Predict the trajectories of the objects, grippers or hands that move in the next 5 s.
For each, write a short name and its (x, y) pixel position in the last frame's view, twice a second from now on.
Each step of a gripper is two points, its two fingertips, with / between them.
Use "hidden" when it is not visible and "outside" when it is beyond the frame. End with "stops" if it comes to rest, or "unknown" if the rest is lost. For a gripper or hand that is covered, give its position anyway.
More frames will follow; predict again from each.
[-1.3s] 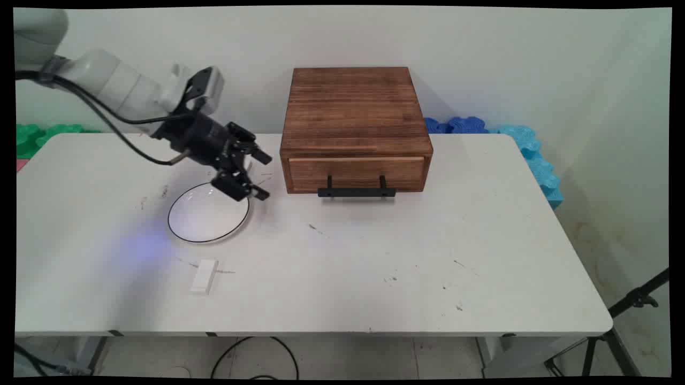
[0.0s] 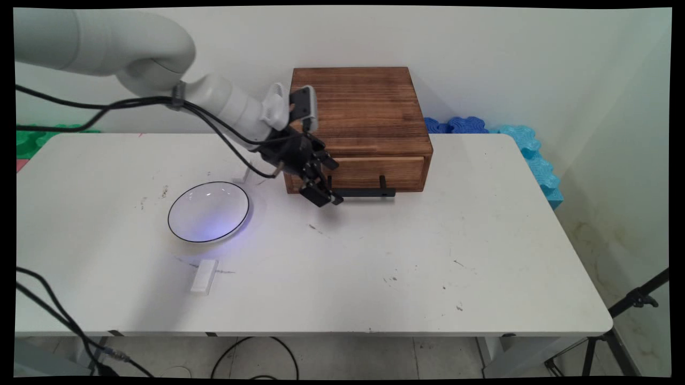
wooden drawer with black handle: (356, 175) (356, 175) (356, 175) (356, 175) (356, 176) (357, 178) (358, 184) (359, 191) (361, 197) (362, 204) (363, 211)
metal fork: hidden hidden hidden hidden hidden hidden (350, 170) (353, 178) (356, 190) (357, 202) (357, 214)
black robot gripper: (340, 201)/(337, 166) (350, 207)/(346, 172) (358, 212)/(354, 178) (360, 218)/(356, 183) (361, 223)/(356, 188) (360, 229)/(356, 194) (358, 241)/(354, 205) (353, 256)/(350, 217) (348, 273)/(346, 230) (345, 291)/(344, 246) (345, 309)/(346, 261)

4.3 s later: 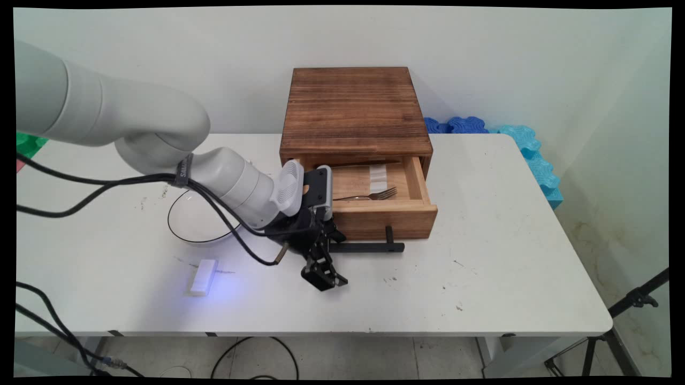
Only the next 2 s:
wooden drawer with black handle: (362, 201) (363, 208) (364, 215) (366, 221) (367, 227)
metal fork: (356, 197) (357, 209) (358, 220) (358, 230) (359, 239)
metal table knife: (358, 164) (358, 173) (359, 182) (359, 191) (360, 198)
black robot gripper: (346, 282)/(344, 238) (345, 301)/(345, 254) (345, 319)/(347, 269) (343, 334)/(347, 283) (342, 349)/(347, 296)

